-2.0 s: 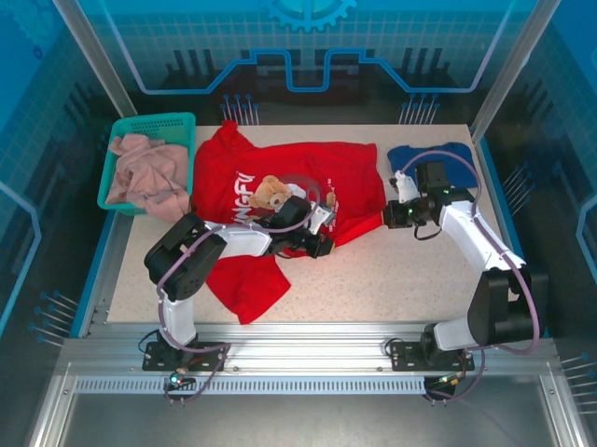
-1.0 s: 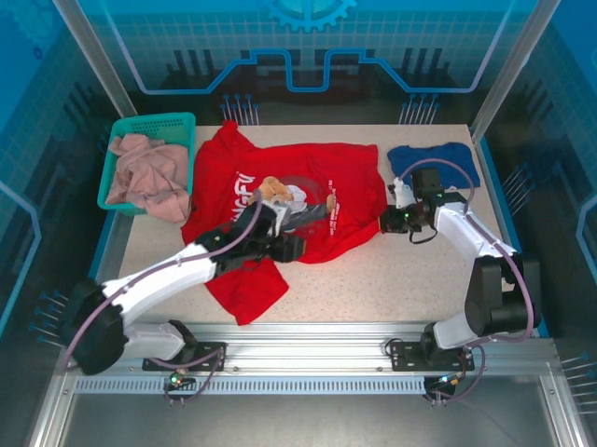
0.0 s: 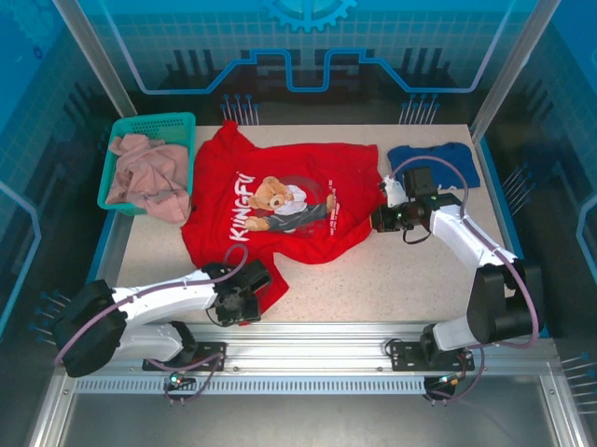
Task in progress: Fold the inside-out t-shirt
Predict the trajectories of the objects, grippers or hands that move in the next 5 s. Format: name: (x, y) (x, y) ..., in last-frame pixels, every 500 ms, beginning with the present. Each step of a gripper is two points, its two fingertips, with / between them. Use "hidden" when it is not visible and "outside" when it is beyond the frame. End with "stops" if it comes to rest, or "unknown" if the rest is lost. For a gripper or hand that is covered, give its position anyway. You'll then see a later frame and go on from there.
red t-shirt: (271, 209) (273, 204) (276, 203) (282, 215) (288, 228) (289, 220) (284, 210) (283, 206) (287, 209) (292, 212) (295, 213)
robot's left gripper: (237, 321)/(252, 319) (244, 320)/(244, 320) (236, 231)/(237, 231) (101, 121)/(102, 121) (127, 61)/(128, 61) (223, 89)/(231, 89) (230, 138)/(255, 133) (245, 223)/(271, 216) (241, 244)/(268, 237) (244, 250)/(270, 243) (240, 209)/(265, 199)
robot's right gripper: (372, 222)/(372, 222) (373, 222)/(373, 222) (386, 200)/(386, 200) (458, 128)/(458, 128) (490, 122)/(491, 122) (383, 118)/(387, 117) (367, 141)/(383, 139) (378, 214)/(391, 214) (398, 236)/(406, 237) (413, 245)/(422, 247) (390, 230)/(399, 232)

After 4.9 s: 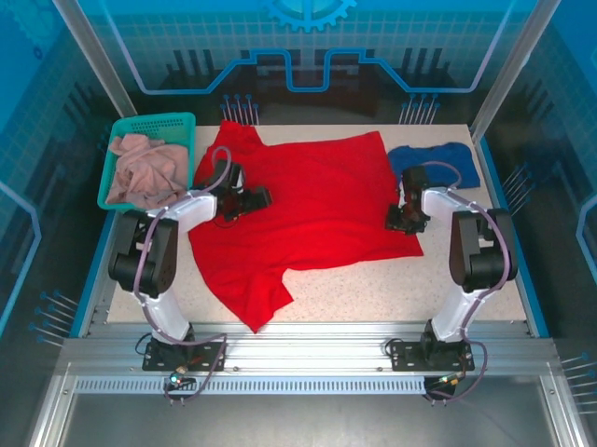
robot's left gripper: (241, 212)/(266, 202) (245, 198)/(270, 191) (243, 196)/(268, 188) (254, 228)/(280, 223) (253, 232)/(280, 227) (254, 234)/(281, 229) (252, 270)/(275, 269) (233, 319)/(261, 321) (239, 321)/(260, 326) (238, 321)/(246, 324) (240, 309)/(241, 309)
robot's right gripper: (390, 228)/(399, 230) (392, 230)/(401, 233) (390, 221)/(403, 224) (411, 252)/(426, 258) (410, 255)/(424, 262) (414, 250)/(425, 256) (418, 251)/(418, 251) (416, 247)/(416, 247) stops

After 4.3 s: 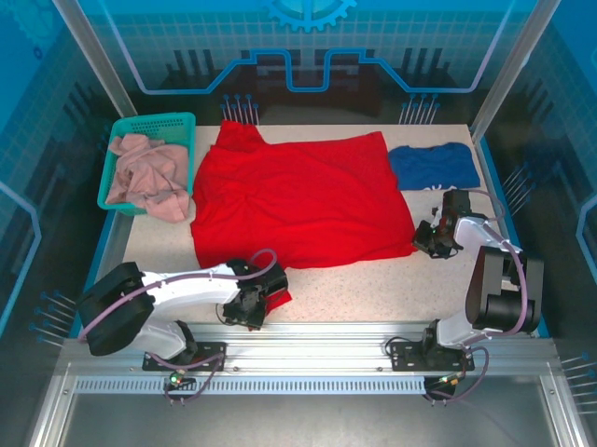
red t-shirt: (296, 213) (295, 211) (295, 209) (296, 199) (295, 194) (295, 192) stops
robot's left gripper: (239, 322)/(252, 325) (240, 316)/(241, 316) (236, 290)/(236, 290) (235, 247)/(236, 247) (232, 224)/(232, 224) (226, 209)/(227, 208) (223, 206)/(224, 206) (223, 201)/(224, 201) (224, 196)/(225, 196) (226, 195)/(226, 195) (215, 191)/(228, 190)
robot's right gripper: (417, 246)/(417, 246) (417, 246)/(417, 246) (415, 242)/(415, 242) (414, 215)/(414, 215) (405, 202)/(406, 202) (402, 193)/(402, 193) (399, 189)/(399, 189) (401, 188)/(401, 188) (397, 187)/(397, 187) (396, 187)/(397, 187) (392, 178)/(402, 180)

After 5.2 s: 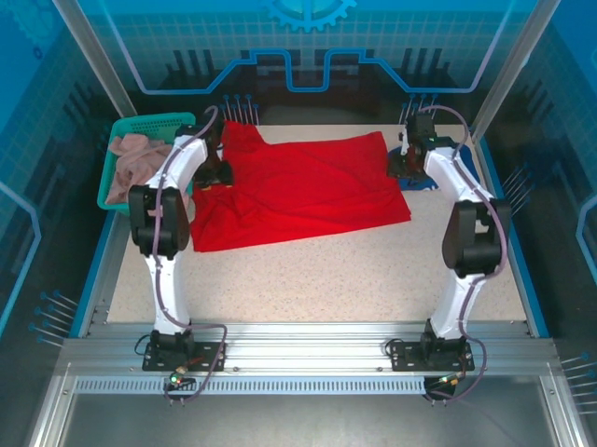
robot's left gripper: (211, 188)/(227, 187) (236, 215)/(251, 212) (242, 220)/(255, 218) (250, 205)/(251, 205) (253, 186)/(254, 186) (235, 198)/(250, 195) (220, 199)/(233, 196) (222, 187)/(224, 187) (216, 193)/(225, 191) (219, 197)/(233, 194) (222, 195)/(227, 195)
robot's right gripper: (392, 172)/(404, 174) (377, 189)/(389, 190) (376, 189)/(389, 190) (376, 191)/(389, 191) (377, 192)/(389, 193) (376, 195)/(388, 196) (369, 196)/(382, 196) (369, 196)/(382, 197) (367, 199)/(380, 199) stops

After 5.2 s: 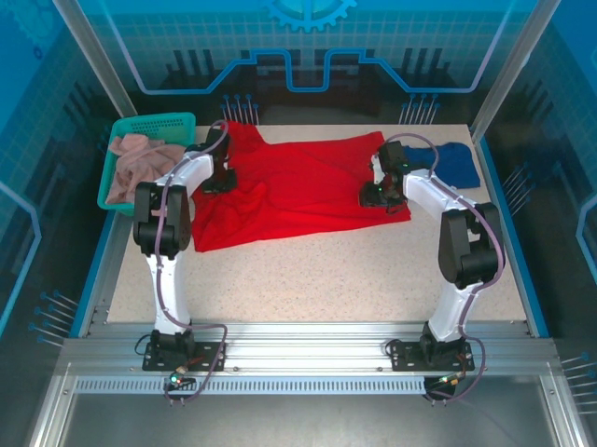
red t-shirt: (295, 186) (295, 186) (295, 186) (295, 186) (296, 188) (300, 220) (301, 222) (301, 223) (301, 223) (303, 223) (305, 236)
robot's left gripper: (223, 191)/(224, 191) (216, 184)/(222, 184) (210, 199)/(227, 196) (221, 220)/(237, 214) (219, 231)/(234, 224) (219, 259)/(234, 251) (248, 230)/(262, 225) (279, 231)/(292, 228) (239, 215)/(254, 209) (228, 225)/(242, 218) (229, 245)/(244, 238)
robot's right gripper: (364, 202)/(376, 202) (364, 201)/(376, 201) (347, 203)/(360, 201) (367, 205)/(380, 205) (383, 217)/(394, 217) (394, 257)/(407, 256) (375, 234)/(387, 235) (378, 233)/(390, 236) (375, 227)/(386, 229) (384, 224)/(393, 226) (391, 245)/(401, 246)

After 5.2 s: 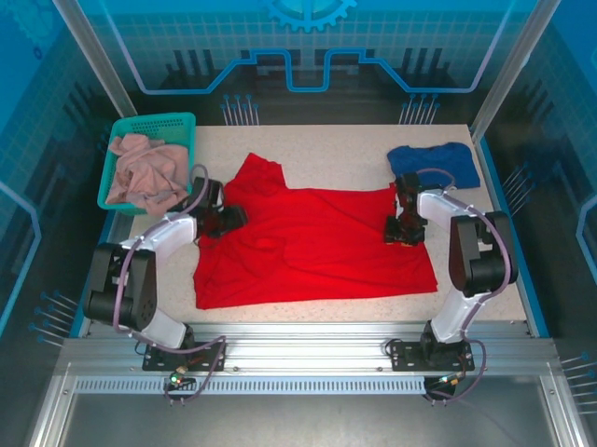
robot's left gripper: (227, 227)/(243, 220) (234, 169)/(250, 164) (239, 159)/(254, 156) (251, 169)/(263, 167) (257, 176)/(265, 174) (261, 174)/(261, 174) (262, 158)/(262, 158) (262, 156)/(263, 156) (262, 156)/(263, 156) (258, 152)/(258, 152) (252, 158)/(252, 158)
robot's right gripper: (389, 242)/(402, 244) (382, 211)/(396, 212) (381, 210)/(395, 212) (374, 215)/(388, 216) (371, 218)/(385, 218) (371, 218)/(385, 219) (388, 192)/(406, 195) (384, 186)/(397, 188) (387, 188)/(391, 189) (393, 180)/(393, 180) (394, 183)/(396, 183)

